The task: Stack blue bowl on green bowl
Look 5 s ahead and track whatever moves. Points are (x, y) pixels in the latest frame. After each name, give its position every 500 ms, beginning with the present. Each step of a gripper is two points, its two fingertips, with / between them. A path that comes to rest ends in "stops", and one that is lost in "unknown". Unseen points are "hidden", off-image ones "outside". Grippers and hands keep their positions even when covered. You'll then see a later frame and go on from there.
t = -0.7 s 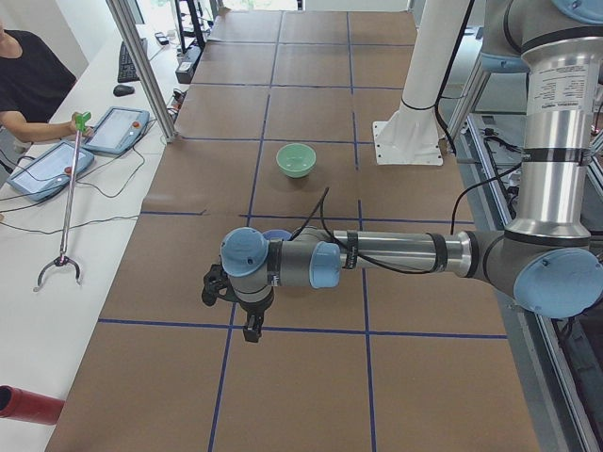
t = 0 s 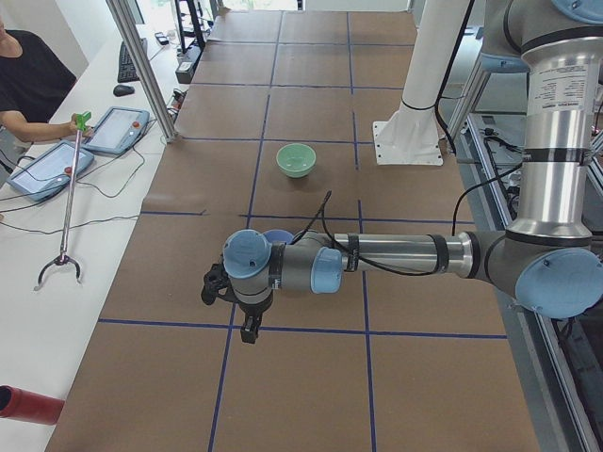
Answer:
blue bowl: (276, 251) (276, 251) (276, 251) (276, 251) (276, 251) (278, 250) (279, 218) (280, 180) (280, 143) (287, 136) (290, 141)
robot's left gripper: (254, 334)/(264, 300) (251, 320)/(261, 288) (264, 291)/(269, 262) (274, 283)/(277, 257) (277, 285)/(280, 262) (278, 274)/(278, 270) (277, 251)/(278, 249) (266, 205)/(266, 204) (282, 161)/(282, 160) (294, 150)/(293, 149) (292, 158)/(292, 157)

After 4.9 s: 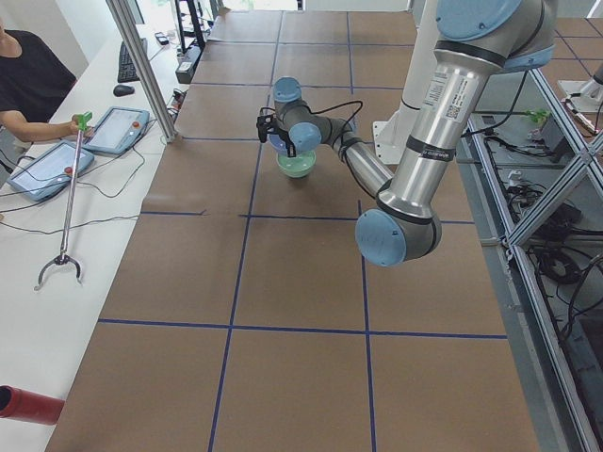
blue bowl: (289, 140) (291, 143) (292, 146) (293, 150) (296, 157) stops
robot's left gripper: (292, 156)/(292, 155) (292, 160)/(292, 159) (294, 161)/(294, 160) (296, 163)/(295, 161) (297, 169)/(296, 156) (293, 165)/(293, 145) (263, 173)/(269, 152) (231, 221)/(245, 199) (237, 289)/(247, 260) (271, 326)/(276, 292) (279, 336)/(283, 302)

